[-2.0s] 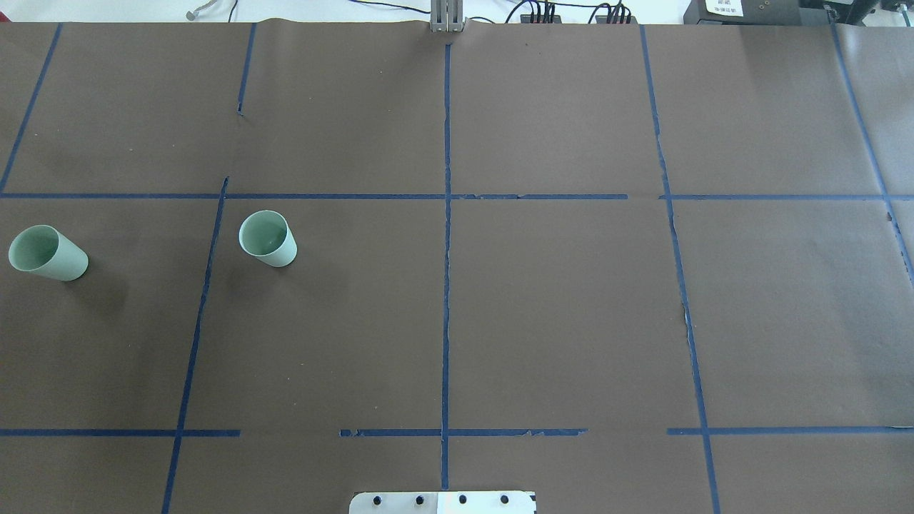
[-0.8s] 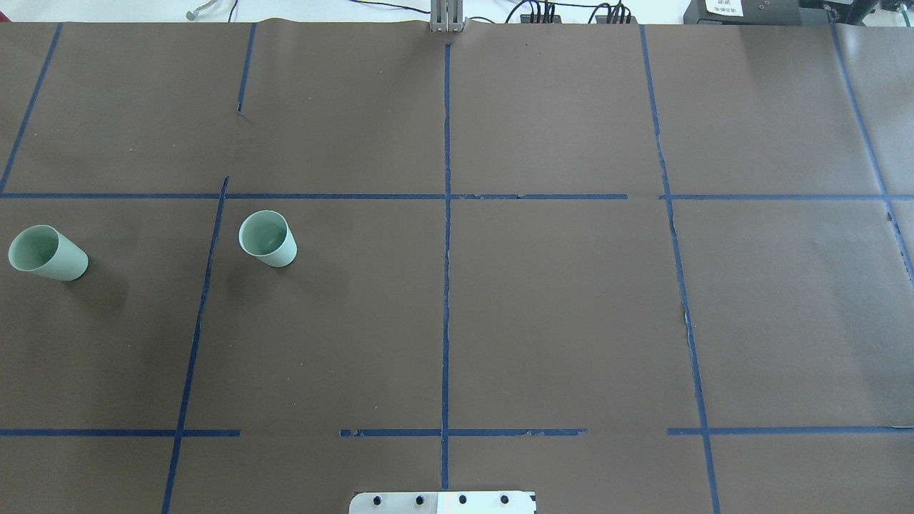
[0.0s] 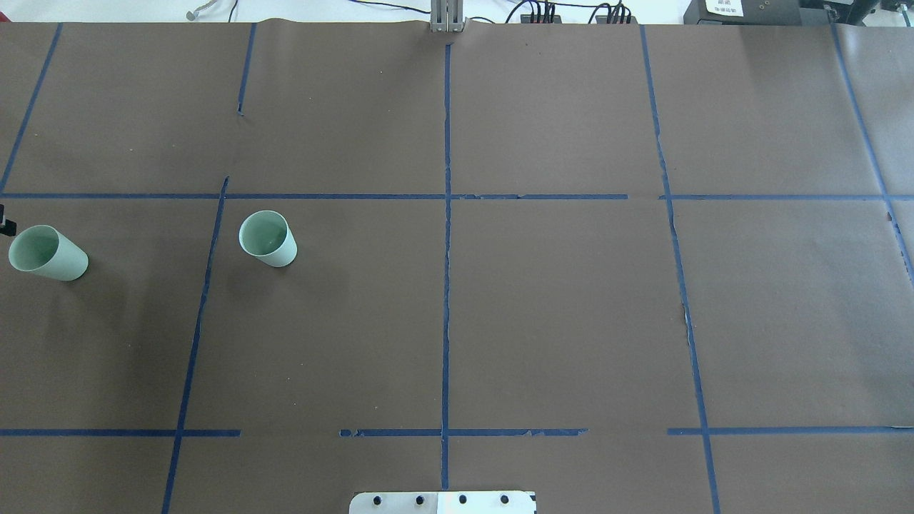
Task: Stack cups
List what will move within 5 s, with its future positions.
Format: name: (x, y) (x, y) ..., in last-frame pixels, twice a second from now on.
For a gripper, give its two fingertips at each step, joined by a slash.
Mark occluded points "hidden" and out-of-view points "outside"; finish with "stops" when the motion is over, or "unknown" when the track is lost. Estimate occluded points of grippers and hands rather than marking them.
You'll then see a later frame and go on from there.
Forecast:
pale green cup: (49, 253) (49, 253) (48, 253) (60, 236) (104, 202) (194, 197) (224, 199) (250, 204) (257, 220) (264, 236) (264, 236)
robot's left gripper: outside/(13, 231) outside/(33, 251) (4, 264)/(28, 260) (31, 248)/(34, 247) (70, 210)/(72, 208) (176, 211)/(178, 210) (217, 209)/(219, 207) (224, 219)/(225, 217) (226, 225)/(227, 224) (217, 235)/(238, 219) (166, 234)/(217, 208)

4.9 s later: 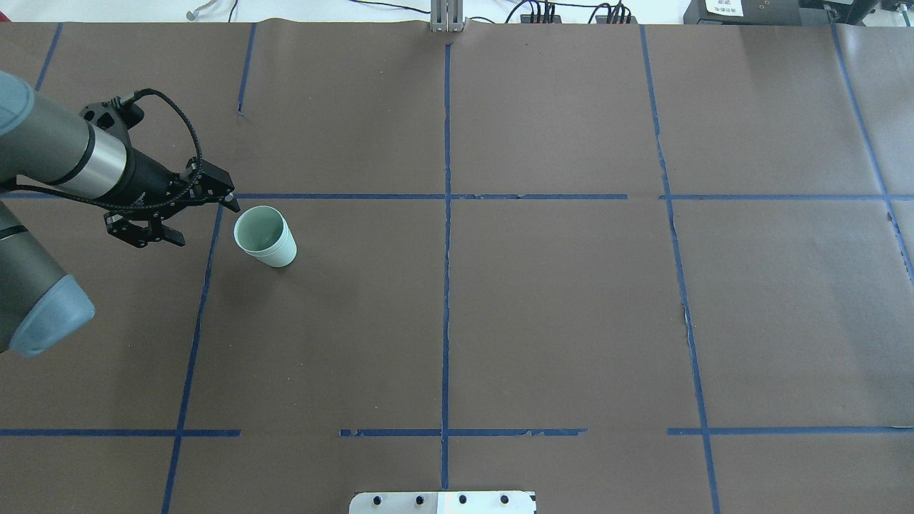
robot's left gripper: (182, 237)/(232, 207) (35, 212)/(90, 206) outside outside outside outside outside outside outside outside outside

